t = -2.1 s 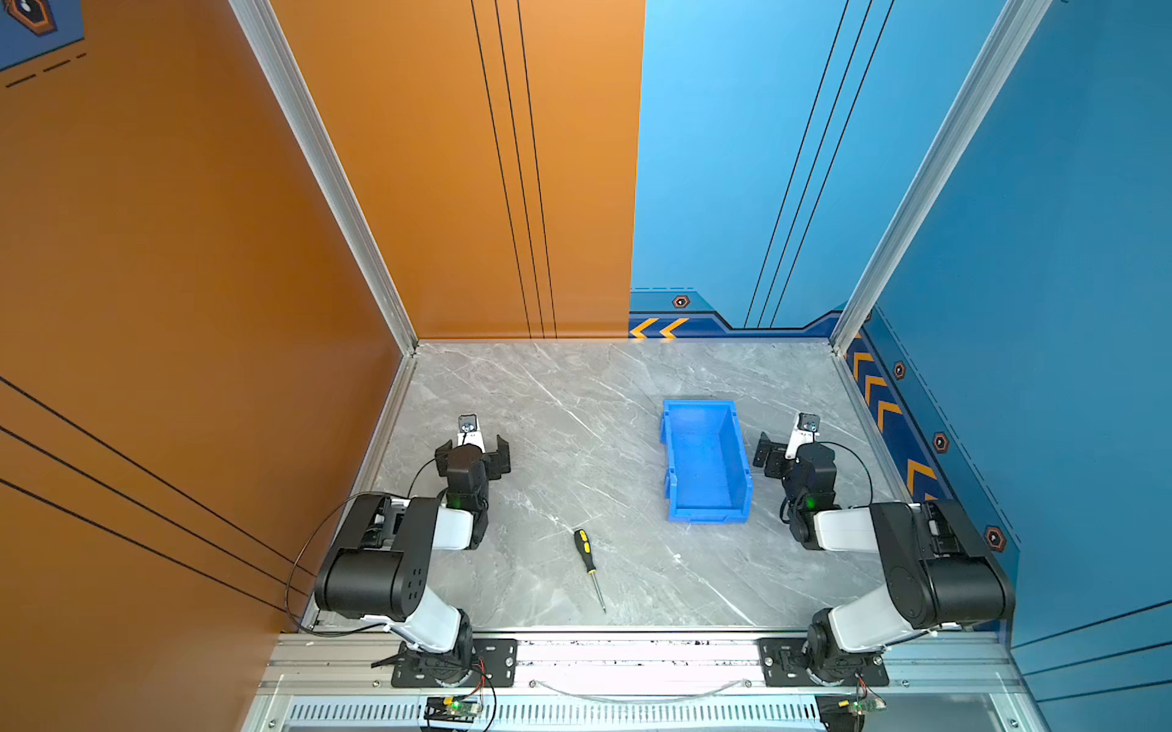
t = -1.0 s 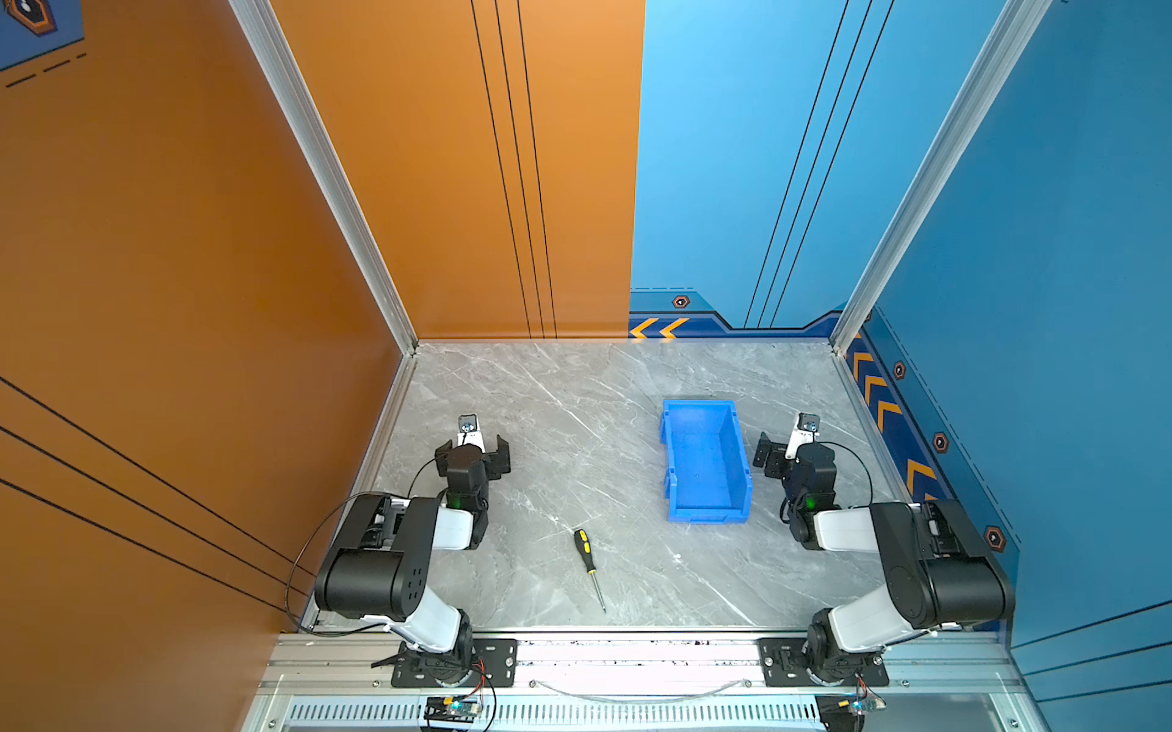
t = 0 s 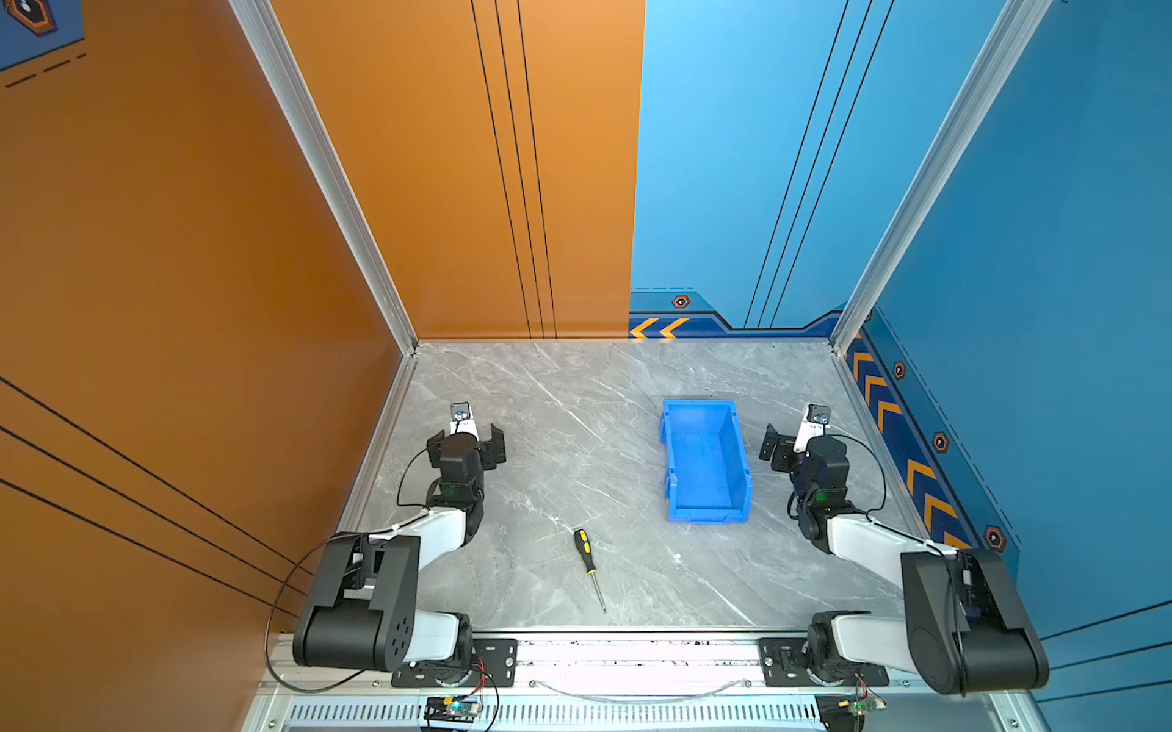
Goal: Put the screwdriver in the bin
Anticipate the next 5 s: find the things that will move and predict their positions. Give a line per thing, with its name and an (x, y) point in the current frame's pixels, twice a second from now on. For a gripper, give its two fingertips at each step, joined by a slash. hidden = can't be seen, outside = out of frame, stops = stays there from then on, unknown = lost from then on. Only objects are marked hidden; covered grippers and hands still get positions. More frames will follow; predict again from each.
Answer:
black and yellow screwdriver: (590, 567) (590, 567) (590, 567) (590, 567) (590, 567) (590, 567) (590, 567) (590, 567) (617, 536) (677, 468) (707, 456)
left gripper: (436, 432)/(494, 425) (443, 436)/(509, 431) (475, 448)/(539, 446) (521, 478)/(573, 481) (553, 526)/(599, 519) (558, 543)/(602, 535) (564, 554)/(602, 546) (576, 553)/(594, 549) (606, 521)/(623, 519) (669, 453)/(686, 453) (699, 443)/(714, 443)
right gripper: (769, 425)/(826, 432) (778, 424)/(841, 434) (737, 445)/(798, 447) (678, 495)/(734, 481) (647, 565)/(696, 526) (654, 581)/(703, 543) (662, 588)/(711, 551) (671, 577)/(724, 542) (696, 554)/(737, 503) (732, 529)/(777, 488) (736, 513)/(790, 487)

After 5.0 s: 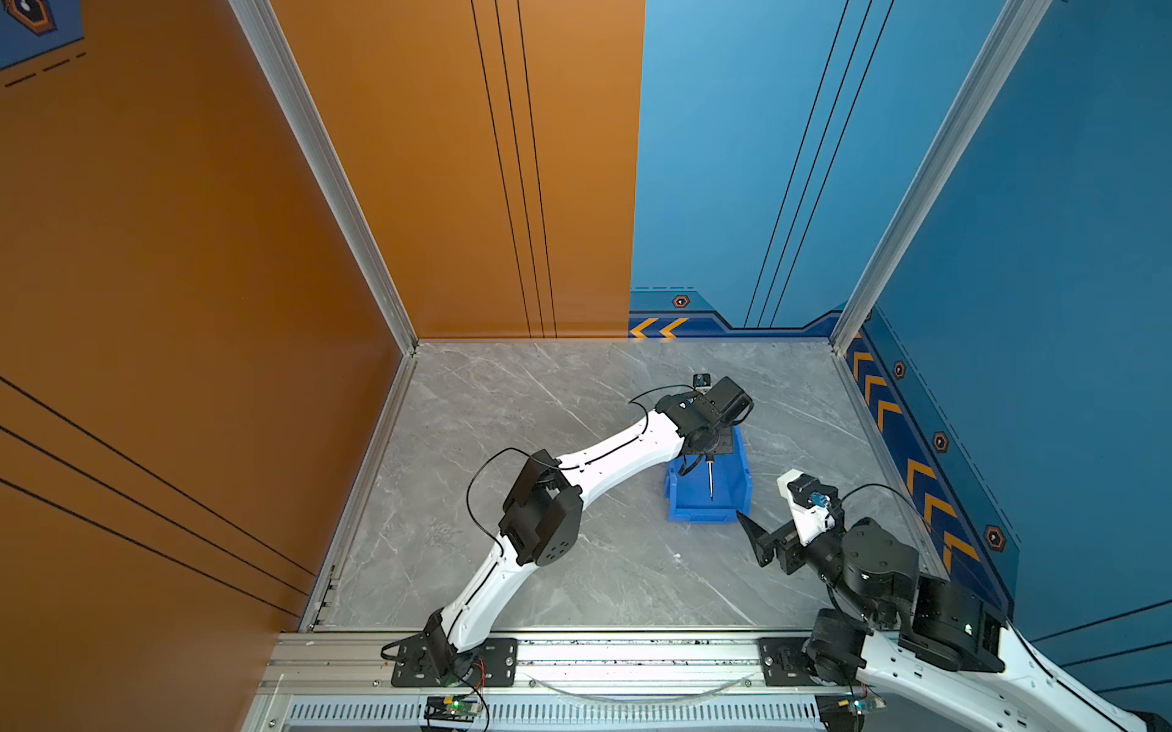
left gripper: (701, 443)/(716, 443) (696, 454)/(710, 454) (696, 445)/(710, 445) (690, 445)/(719, 445) (687, 443)/(724, 443) (687, 440)/(727, 440) (656, 442)/(702, 444) (578, 457)/(630, 461) (487, 472)/(552, 471) (414, 489)/(488, 474) (417, 484)/(483, 469)
right gripper: (736, 512)/(791, 487) (744, 496)/(806, 485) (744, 496)/(806, 485) (745, 497)/(808, 486) (748, 497)/(812, 488) (754, 496)/(818, 489) (761, 493)/(827, 488) (765, 487)/(831, 486) (772, 477)/(838, 482) (774, 470)/(839, 479) (777, 462)/(838, 473)

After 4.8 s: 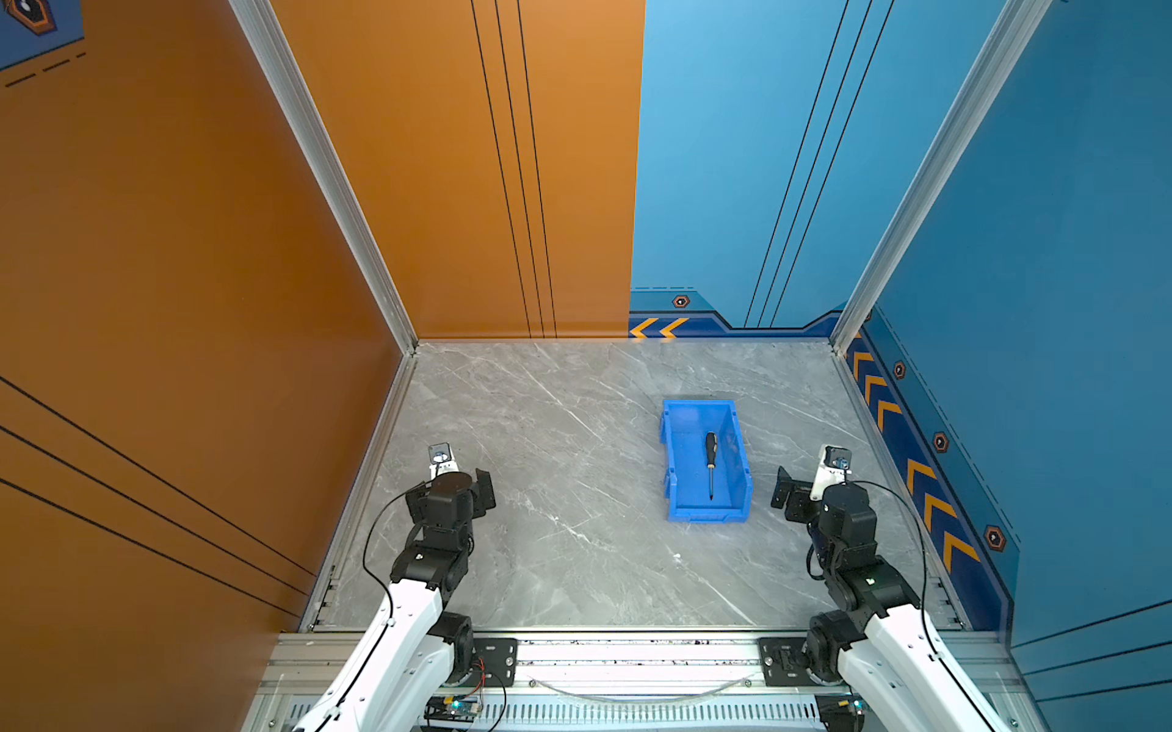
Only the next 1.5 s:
left gripper: (414, 487)/(482, 470) (423, 478)/(487, 467) (431, 462)/(492, 453) (438, 447)/(496, 439)
right gripper: (780, 467)/(842, 478) (771, 454)/(828, 463) (768, 446)/(824, 455) (765, 439)/(820, 446)

